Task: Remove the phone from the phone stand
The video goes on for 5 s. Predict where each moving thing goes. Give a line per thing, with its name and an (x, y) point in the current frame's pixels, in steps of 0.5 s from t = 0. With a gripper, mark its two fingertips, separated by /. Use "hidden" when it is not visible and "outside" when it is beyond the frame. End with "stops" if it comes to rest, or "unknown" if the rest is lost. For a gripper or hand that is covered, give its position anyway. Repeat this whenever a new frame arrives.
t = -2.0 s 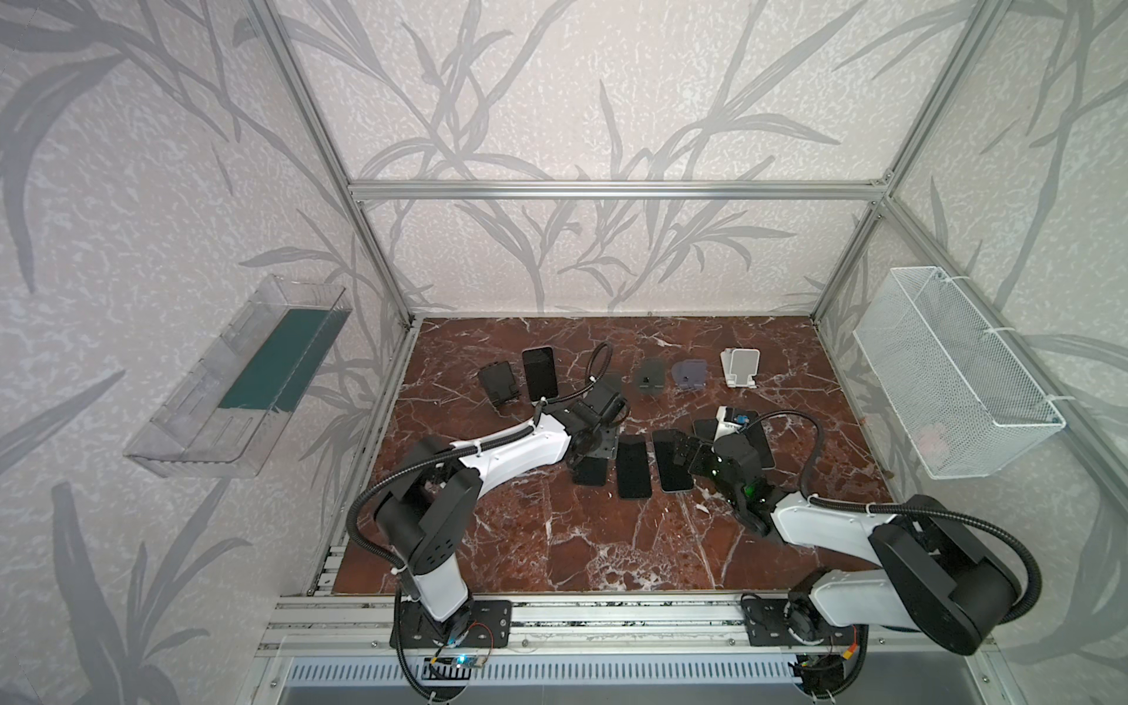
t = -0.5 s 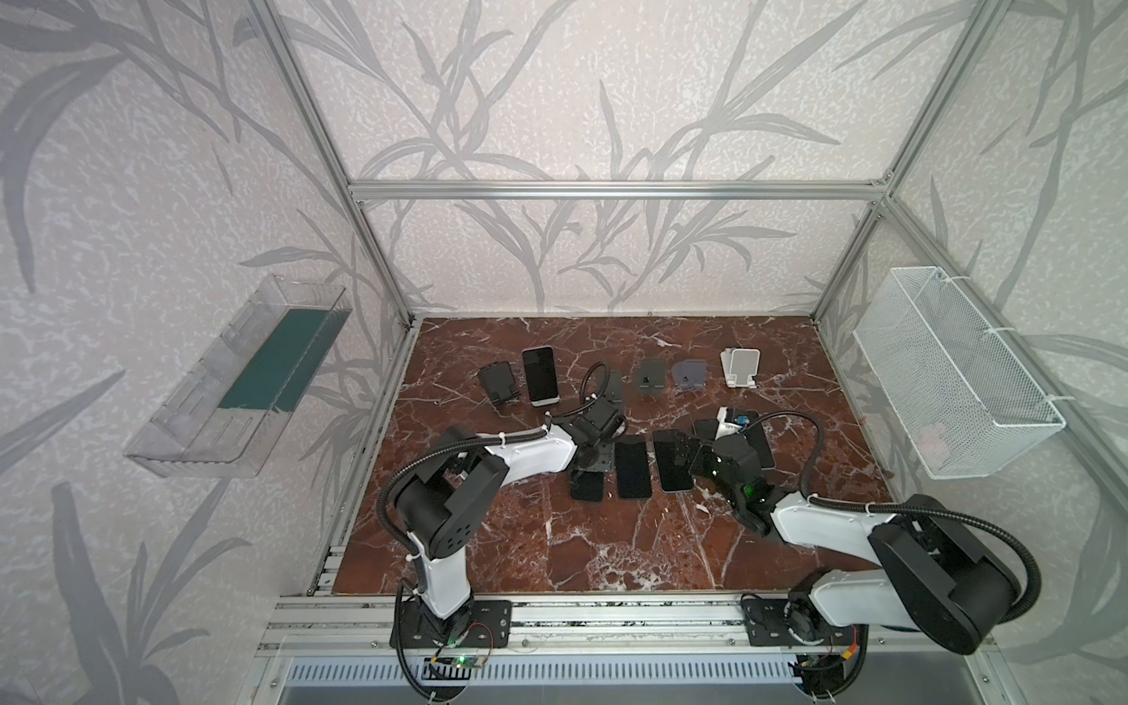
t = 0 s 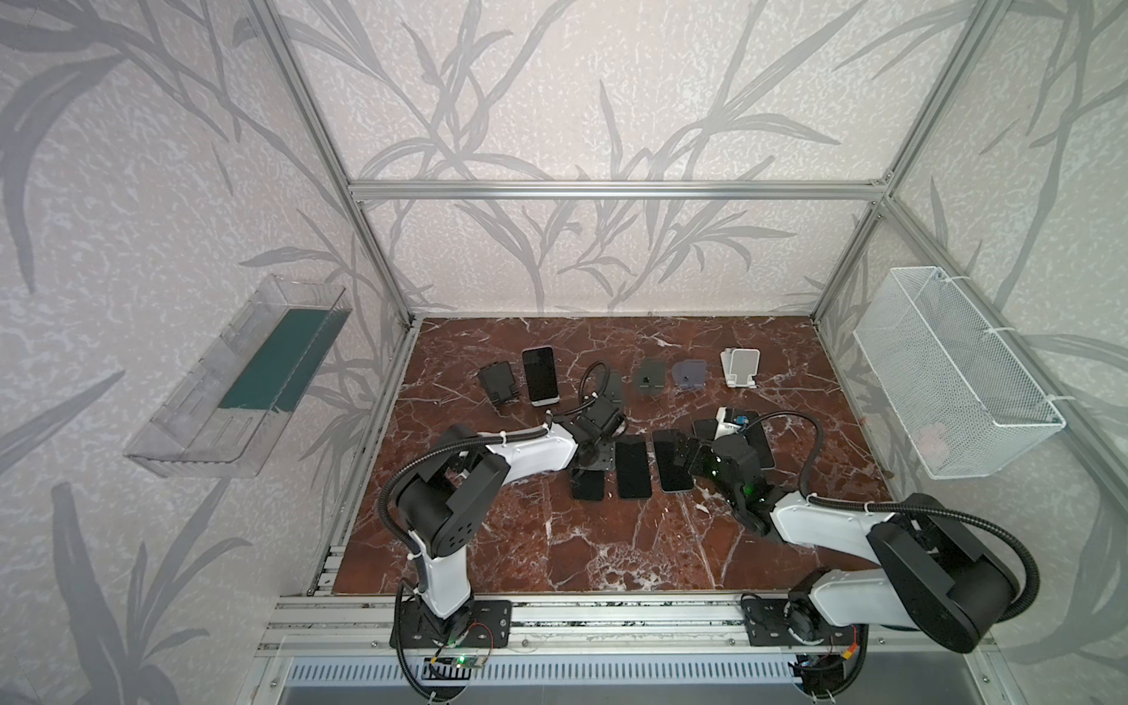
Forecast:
robot's left gripper: (580, 456)/(609, 456) (582, 453)/(612, 451) (569, 443)/(602, 439) (529, 382)/(576, 372) (532, 386)/(577, 372) (529, 397)/(571, 380) (527, 405)/(572, 394) (520, 422)/(564, 410) (507, 426)/(551, 411) (504, 418)/(550, 406) (500, 370)/(546, 363)
robot's right gripper: (677, 434)/(711, 443) (677, 434)/(711, 443) (677, 433)/(711, 442) (670, 432)/(704, 439) (680, 427)/(714, 436) (679, 428)/(712, 439) (678, 430)/(711, 441) (675, 431)/(708, 441) (659, 437)/(692, 442) stops

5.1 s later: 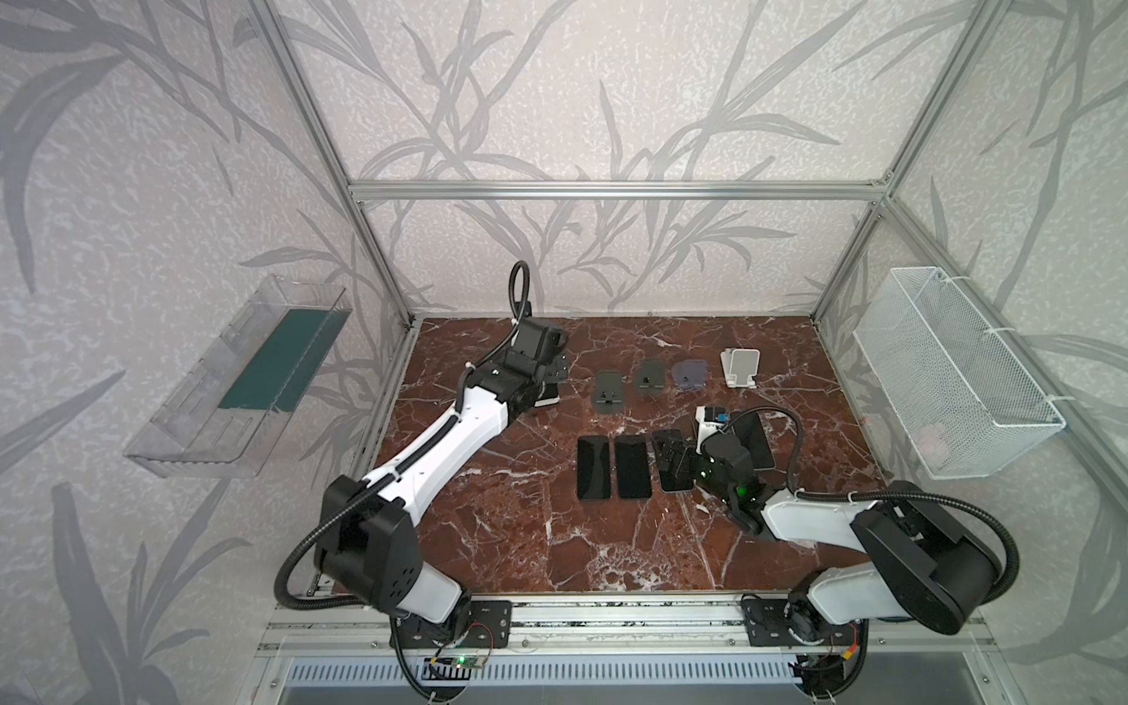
black phone with silver edge: (539, 374) (539, 374) (539, 374) (539, 374) (539, 374) (539, 374) (543, 370) (544, 402) (544, 433) (548, 453) (553, 459)
robot's left gripper: (510, 356)/(555, 352) (519, 347)/(561, 345) (524, 350)/(565, 348) (521, 352)/(561, 348) (524, 358)/(556, 352) (527, 362)/(554, 357) (527, 359)/(555, 355) (528, 362)/(558, 359) (527, 409)/(558, 410) (539, 442)/(569, 443) (548, 440)/(576, 441)

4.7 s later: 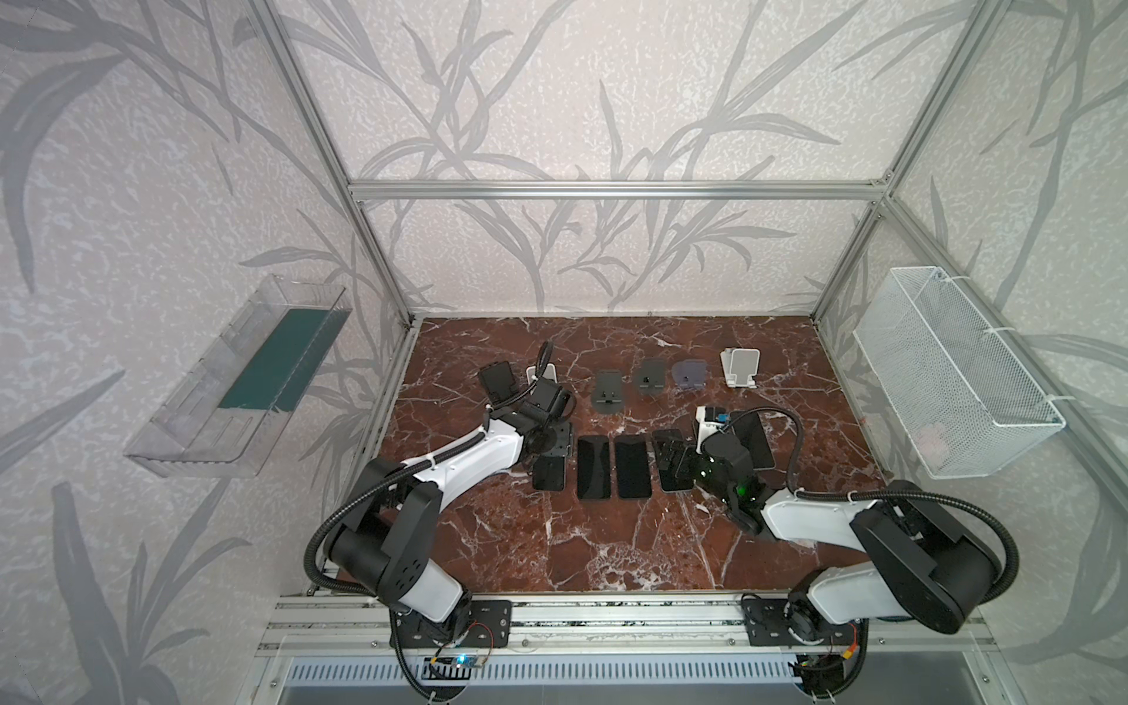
robot's left gripper: (543, 440)/(572, 441) (550, 442)/(578, 442) (550, 444)/(578, 444) (550, 449)/(578, 450) (551, 449)/(579, 449) (552, 449)/(580, 449) (554, 449)/(582, 449) (552, 449)/(582, 449) (549, 434)/(581, 433) (486, 405)/(534, 399) (441, 408)/(493, 394)

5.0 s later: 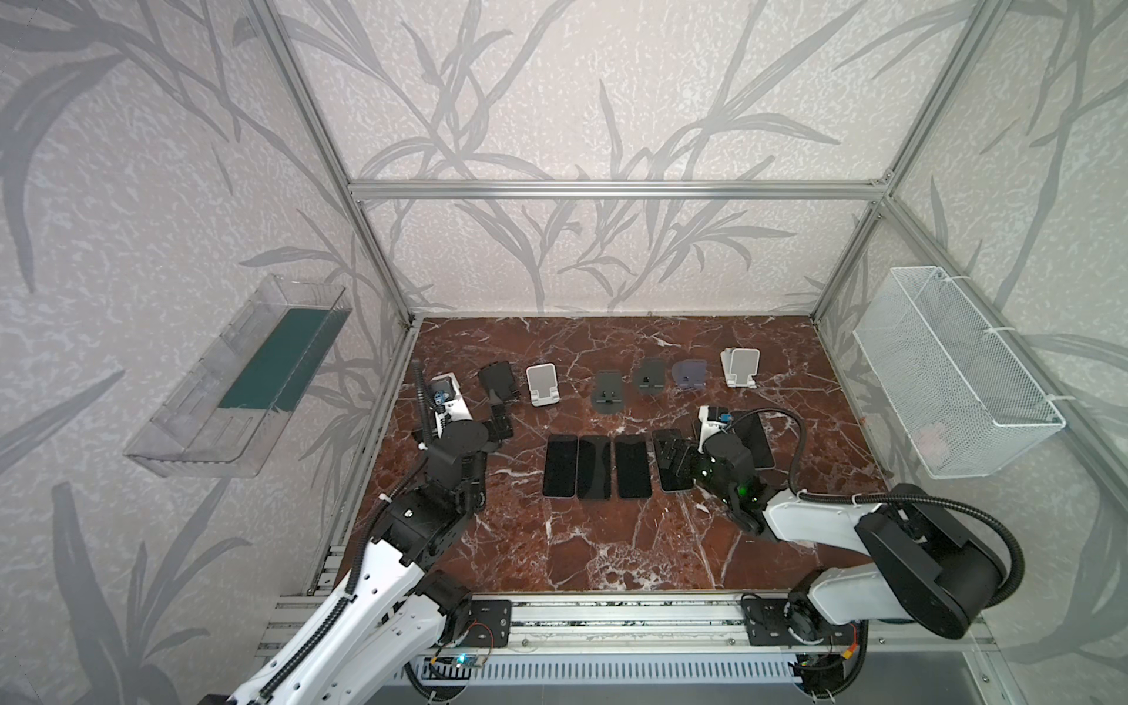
robot's left gripper: (443, 406)/(495, 393) (431, 434)/(477, 421) (440, 420)/(484, 411) (445, 407)/(488, 401) (445, 412)/(488, 406) stops
robot's right gripper: (657, 436)/(689, 442) (662, 433)/(695, 441) (665, 432)/(698, 439) (664, 433)/(698, 441) (662, 439)/(693, 440) (678, 425)/(717, 423) (714, 409)/(763, 406) (751, 414)/(796, 417) (732, 406)/(774, 406) stops

